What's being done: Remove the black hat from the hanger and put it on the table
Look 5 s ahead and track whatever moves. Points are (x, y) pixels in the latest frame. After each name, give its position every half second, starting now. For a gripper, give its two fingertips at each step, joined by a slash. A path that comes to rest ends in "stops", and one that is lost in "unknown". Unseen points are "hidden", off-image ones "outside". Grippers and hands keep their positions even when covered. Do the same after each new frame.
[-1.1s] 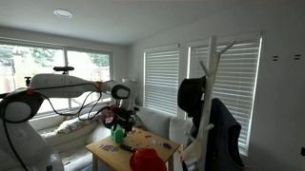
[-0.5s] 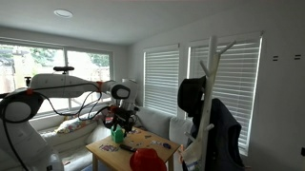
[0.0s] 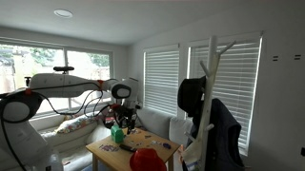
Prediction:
black hat: (192, 96) (192, 96) (192, 96) (192, 96) (192, 96) (192, 96) (192, 96) (192, 96) (191, 95) (191, 92) (191, 90)
gripper: (128, 134)/(121, 128) (138, 125)/(133, 119) (147, 119)/(144, 114) (147, 119)/(144, 113) (159, 116)/(157, 109) (169, 111)/(169, 103) (175, 106)/(175, 98) (180, 107)/(181, 98) (183, 105)/(183, 100) (183, 101)/(183, 100) (182, 96)/(182, 95)

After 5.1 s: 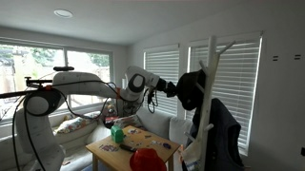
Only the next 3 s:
black hat: (191, 90) (180, 95) (170, 99) (159, 105) (150, 119) (144, 125) (144, 130)
gripper: (182, 95)/(182, 94) (175, 90)/(175, 89) (162, 93)/(162, 93) (151, 107)/(151, 106) (142, 119)/(142, 118) (138, 125)/(138, 124) (141, 128)/(140, 125)

